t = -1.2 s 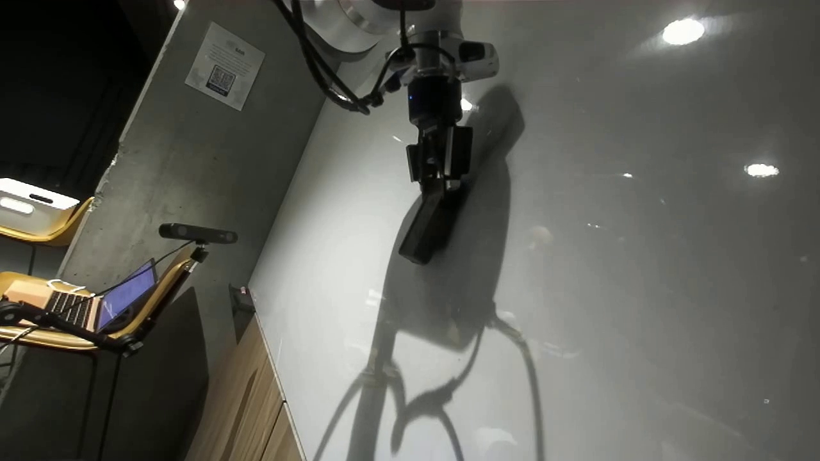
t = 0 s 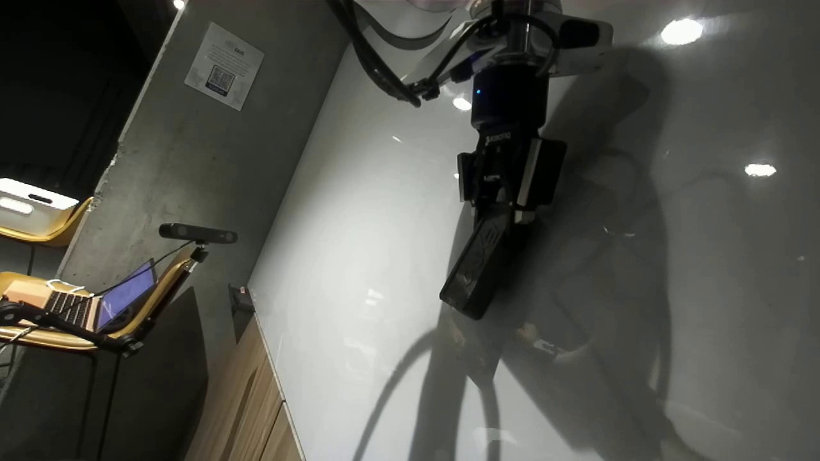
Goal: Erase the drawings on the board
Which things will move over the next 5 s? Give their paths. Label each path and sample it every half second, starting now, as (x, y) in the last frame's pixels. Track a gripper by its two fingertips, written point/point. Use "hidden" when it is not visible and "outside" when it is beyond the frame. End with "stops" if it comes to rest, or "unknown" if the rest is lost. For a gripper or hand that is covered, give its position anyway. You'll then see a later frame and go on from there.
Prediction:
black whiteboard eraser: (480, 260) (398, 279) (270, 330) (204, 372) (138, 413) (85, 446) hidden hidden hidden hidden hidden
gripper: (513, 250)/(483, 243) (462, 266)/(433, 262) (303, 313)/(295, 301) (185, 366)/(195, 342) (75, 427)/(100, 392) (123, 437)/(138, 403) outside/(99, 460) outside outside outside/(66, 433) outside/(67, 432)

